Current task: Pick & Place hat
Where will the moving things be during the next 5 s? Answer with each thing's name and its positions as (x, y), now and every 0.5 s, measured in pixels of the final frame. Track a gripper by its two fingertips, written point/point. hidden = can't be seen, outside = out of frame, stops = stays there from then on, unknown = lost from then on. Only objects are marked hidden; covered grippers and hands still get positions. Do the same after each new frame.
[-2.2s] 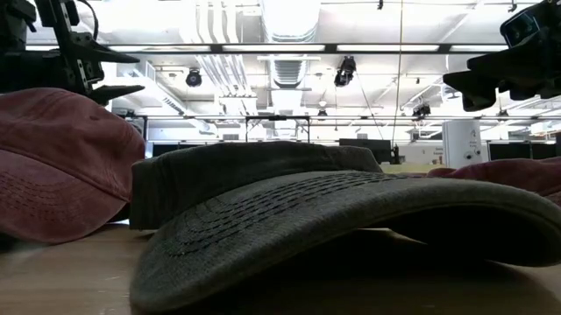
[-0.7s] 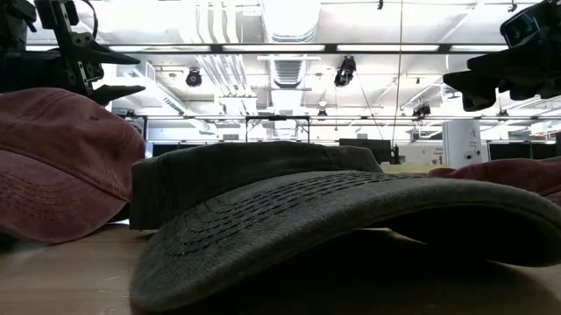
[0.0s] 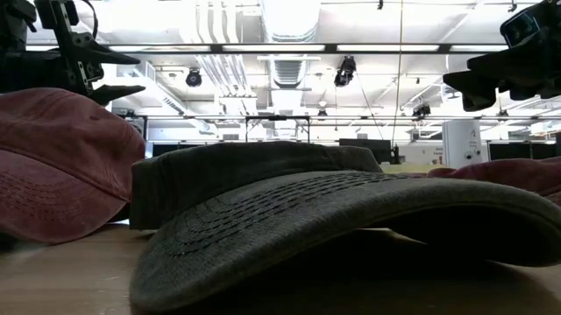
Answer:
robot's left gripper: (141, 94)/(139, 72) (147, 92)/(147, 71) (141, 99)/(142, 81) (139, 104)/(143, 86) (146, 99)/(148, 80) (149, 84)/(148, 63) (177, 66)/(180, 46) (265, 74)/(273, 53) (309, 79)/(318, 57) (319, 63)/(327, 40) (323, 48)/(332, 26)
robot's right gripper: (468, 65)/(445, 79) (468, 65)/(445, 79) (468, 65)/(445, 79) (468, 65)/(445, 79) (468, 65)/(445, 78) (450, 60)/(435, 73) outside outside (451, 12)/(438, 45) (444, 107)/(448, 138) (483, 118)/(490, 138)

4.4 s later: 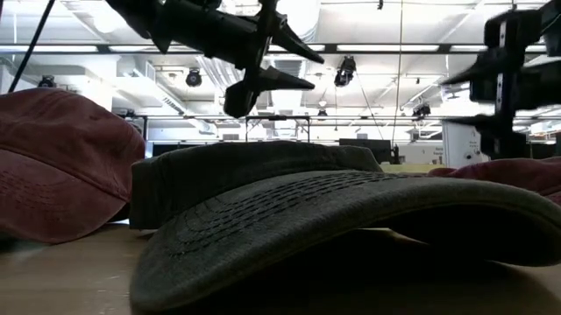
dark green visor hat: (335, 216) (335, 216) (335, 216) (335, 216) (335, 216) (318, 219) (293, 213) (263, 201) (269, 144) (279, 99) (271, 49)
robot's left gripper: (315, 73)/(324, 50) (330, 34)/(338, 10) (235, 81)/(226, 51) (172, 128)/(133, 116) (206, 137)/(173, 127) (198, 218)/(168, 214) (151, 226)/(105, 214) (164, 209)/(113, 191) (228, 117)/(185, 72) outside outside
robot's right gripper: (440, 94)/(442, 125) (471, 121)/(479, 143) (502, 92)/(485, 116) (492, 70)/(449, 102) outside/(548, 78) outside outside (357, 99)/(433, 200) (342, 94)/(347, 102) (426, 16)/(425, 17) outside

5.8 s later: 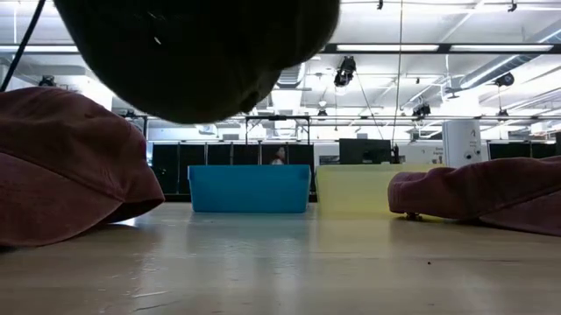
dark green visor hat: (197, 44) (197, 37) (197, 29) (185, 38) (173, 48) (171, 41) (192, 19) (248, 15) (307, 51) (334, 95) (355, 125)
robot's left gripper: (293, 34)/outside outside (158, 60)/(146, 36) outside (269, 9)/outside outside outside outside outside (173, 6)/(172, 1) outside
robot's right gripper: outside outside outside outside outside outside outside outside (339, 40)/(341, 40) (342, 83)/(344, 84) (374, 99)/(376, 100)

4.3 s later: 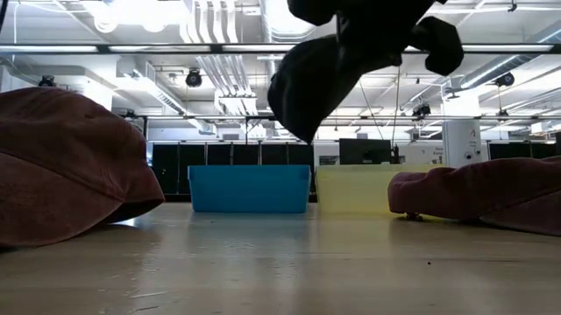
dark green visor hat: (326, 83) (347, 113) (367, 144) (386, 166) (396, 171) (399, 165) (402, 166) (404, 167) (404, 167) (404, 167) (394, 164)
robot's left gripper: outside (205, 4)/outside (246, 13)/outside (249, 23)/(250, 7) (250, 23)/(251, 7) (257, 15)/outside (258, 14)/outside (258, 14)/outside (257, 22)/(259, 4) (263, 30)/(266, 12) (254, 51)/(258, 36)
robot's right gripper: (338, 76)/(340, 77) (364, 86)/(366, 87) (369, 134)/(371, 135) (360, 161)/(361, 162) (355, 172)/(362, 176) (354, 155)/(363, 160) (333, 122)/(357, 136) (402, 80)/(414, 93) (432, 111)/(420, 104) (410, 127)/(403, 117) (399, 131)/(399, 130)

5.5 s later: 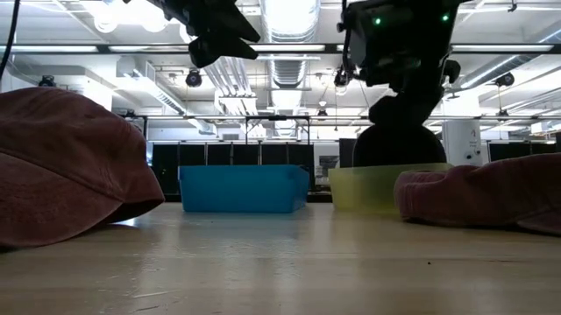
dark green visor hat: (397, 166) (408, 170) (394, 169) (389, 173) (387, 177) (394, 178) (399, 179) stops
robot's left gripper: (255, 49)/(258, 33) (254, 49)/(257, 34) (254, 46)/(257, 29) (246, 47)/(248, 27) (245, 44)/(247, 24) (245, 53)/(247, 35) (231, 59)/(228, 40) (254, 38)/(240, 15) (342, 51)/(347, 26) (353, 24)/outside (351, 26)/outside
robot's right gripper: (409, 137)/(409, 137) (418, 146)/(418, 145) (401, 146)/(411, 140) (376, 136)/(395, 138) (377, 165)/(397, 163) (399, 160)/(418, 153) (398, 99)/(402, 105) outside/(549, 83) outside outside outside

